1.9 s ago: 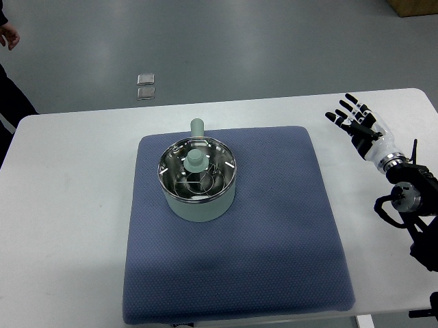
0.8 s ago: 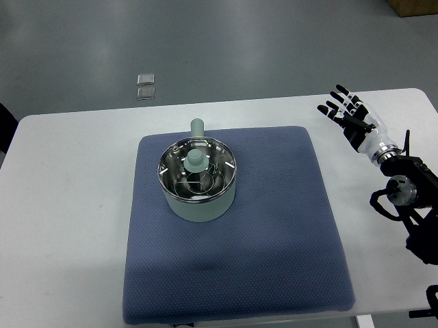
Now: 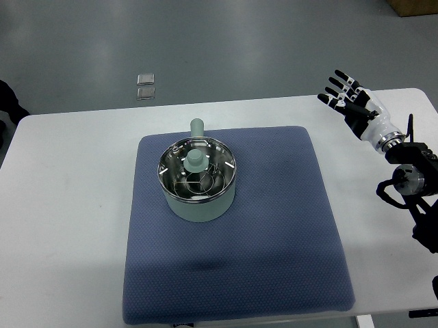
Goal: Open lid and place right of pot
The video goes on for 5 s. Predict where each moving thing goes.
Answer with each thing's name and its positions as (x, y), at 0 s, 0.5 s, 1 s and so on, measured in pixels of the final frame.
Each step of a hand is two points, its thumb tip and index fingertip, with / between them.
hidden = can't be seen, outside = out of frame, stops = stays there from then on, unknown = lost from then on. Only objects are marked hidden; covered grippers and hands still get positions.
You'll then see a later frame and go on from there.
white and black robot hand: (333, 105)/(336, 71) (304, 99)/(301, 56) (276, 93)/(266, 41) (247, 97)/(226, 39) (226, 132)/(185, 85) (222, 144)/(174, 112) (208, 150)/(169, 132) (204, 165)/(168, 148) (207, 165)/(177, 152) (206, 164)/(180, 154) (207, 163)/(183, 156)

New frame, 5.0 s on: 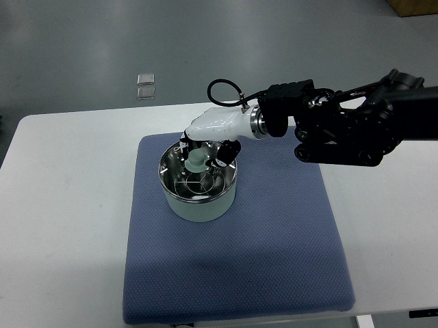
glass lid with green knob: (198, 169) (198, 169) (197, 169) (197, 170) (196, 171) (198, 164) (224, 135) (265, 139) (278, 155) (282, 172) (281, 173)
white and black robot hand: (207, 163)/(183, 156) (205, 161)/(184, 156) (203, 162)/(183, 157) (202, 163)/(183, 159) (201, 164)/(182, 161) (203, 156)/(184, 153) (231, 128)/(213, 123) (271, 133)/(255, 127) (284, 150)/(269, 143) (288, 167)/(274, 160) (284, 129)/(272, 98)

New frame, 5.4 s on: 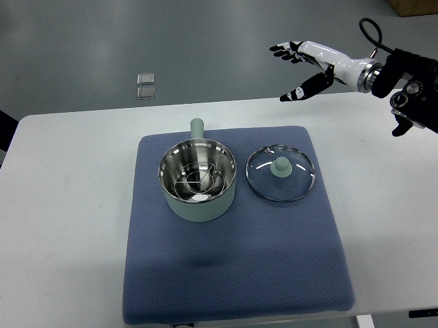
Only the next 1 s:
white and black robot hand: (281, 99)/(270, 49) (315, 75)/(322, 39) (329, 85)/(336, 58)

